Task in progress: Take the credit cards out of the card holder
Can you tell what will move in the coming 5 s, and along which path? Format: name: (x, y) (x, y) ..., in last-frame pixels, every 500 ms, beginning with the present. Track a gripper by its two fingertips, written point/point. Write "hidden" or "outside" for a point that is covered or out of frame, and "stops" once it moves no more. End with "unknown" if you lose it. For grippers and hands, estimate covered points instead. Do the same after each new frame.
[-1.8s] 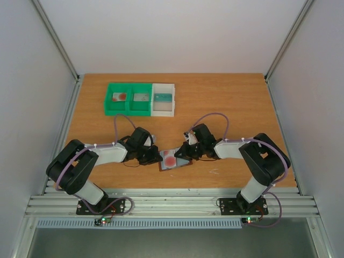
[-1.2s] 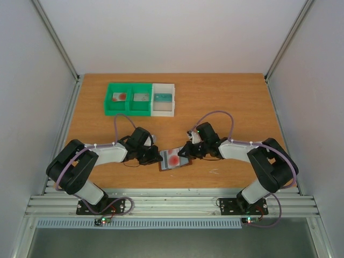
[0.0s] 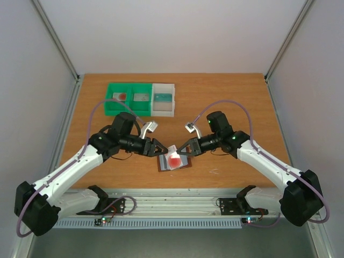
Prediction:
card with red circles: (174, 157) (173, 159) (171, 158) (170, 156) (163, 145) (142, 123) (122, 101) (120, 98) stops
robot's left gripper: (161, 151)/(167, 151) (161, 153)/(166, 154) (164, 151)/(165, 152) (164, 150)/(164, 150) (156, 141)/(156, 141) (137, 120)/(137, 120) (116, 102)/(116, 102) (112, 93)/(112, 93) (114, 90)/(114, 90) (117, 89)/(117, 89) (117, 90)/(118, 90)
robot's right gripper: (178, 152)/(178, 152) (177, 153)/(177, 153) (176, 153)/(176, 153) (176, 152)/(177, 152) (174, 149)/(182, 148) (175, 148)/(184, 147) (176, 146)/(185, 145) (176, 146)/(186, 145) (175, 145)/(186, 145) stops

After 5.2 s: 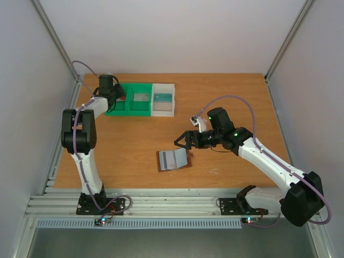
robot's left gripper: (117, 90)/(119, 89) (117, 90)/(119, 89) (115, 90)/(120, 89) (110, 91)/(120, 86) (117, 98)/(126, 93) (138, 130)/(146, 128) (143, 150)/(150, 147) (151, 149)/(156, 146) (153, 152)/(157, 149) stops
robot's right gripper: (175, 143)/(187, 143) (175, 143)/(188, 143) (176, 143)/(188, 143) (178, 143)/(191, 143) (182, 142)/(196, 142) (180, 147)/(186, 148) (174, 155)/(179, 155) (172, 161)/(175, 161) (168, 162)/(170, 162) stops

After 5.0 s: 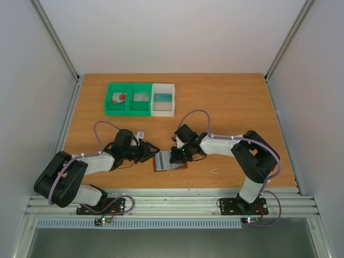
robot's left gripper: (155, 154)/(159, 150) (157, 156)/(161, 153) (159, 156)/(162, 152) (163, 154)/(165, 152) (167, 155)/(170, 153) (170, 156)/(173, 154) (171, 155)/(175, 152) (170, 156)/(174, 153) (165, 157)/(169, 156) (162, 155)/(167, 154) (166, 155)/(169, 153)
robot's right gripper: (171, 162)/(171, 162) (170, 162)/(170, 162) (170, 162)/(170, 162) (169, 162)/(170, 162) (169, 162)/(172, 162) (176, 157)/(180, 158) (186, 148)/(192, 149) (184, 150)/(190, 150) (179, 155)/(183, 156) (182, 159)/(184, 159) (182, 159)/(184, 159)

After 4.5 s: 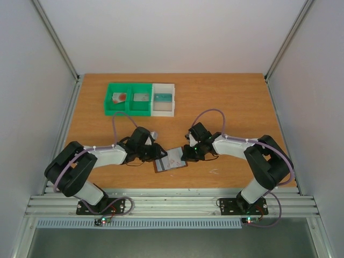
robot's left gripper: (162, 155)/(167, 154) (166, 154)/(169, 153) (168, 153)/(170, 152) (170, 152)/(170, 152) (170, 152)/(170, 152) (169, 152)/(169, 152) (169, 153)/(169, 153) (171, 152)/(171, 152) (171, 153)/(171, 153) (168, 153)/(168, 153) (163, 149)/(163, 149)

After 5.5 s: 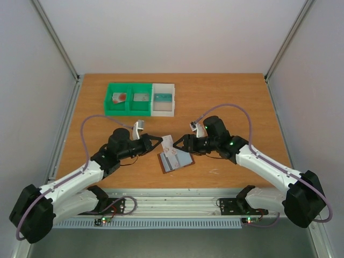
white patterned card: (169, 146) (170, 141) (172, 150) (173, 157) (173, 160) (173, 157) (162, 142) (150, 127) (140, 113) (141, 107) (141, 101)
robot's left gripper: (162, 139)/(162, 139) (163, 135)/(163, 135) (164, 144)/(166, 143) (163, 157)/(164, 157) (164, 159)/(164, 159) (164, 157)/(164, 157) (159, 144)/(159, 144) (146, 127)/(146, 127) (136, 114)/(136, 114) (135, 100)/(135, 100) (138, 94)/(138, 94)
robot's right gripper: (174, 146)/(182, 148) (173, 145)/(175, 147) (178, 153)/(178, 153) (179, 162)/(179, 162) (180, 164)/(180, 164) (180, 161)/(182, 157) (181, 152)/(191, 146) (188, 144)/(203, 138) (187, 144)/(201, 138) (185, 144)/(199, 139) (184, 144)/(198, 139)

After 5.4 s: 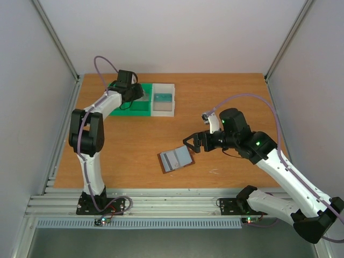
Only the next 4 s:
robot's left gripper: (140, 93)/(140, 93) (141, 94)/(141, 94) (141, 94)/(142, 93) (140, 93)/(143, 92) (138, 93)/(144, 91) (135, 91)/(145, 88) (137, 107)/(146, 103) (145, 133)/(152, 130) (151, 146)/(158, 143)
robot's right gripper: (184, 142)/(199, 137) (184, 141)/(200, 137) (184, 141)/(201, 137) (185, 141)/(201, 137) (185, 141)/(201, 137) (185, 140)/(202, 137) (184, 143)/(201, 141) (183, 148)/(191, 147) (186, 152)/(190, 152)

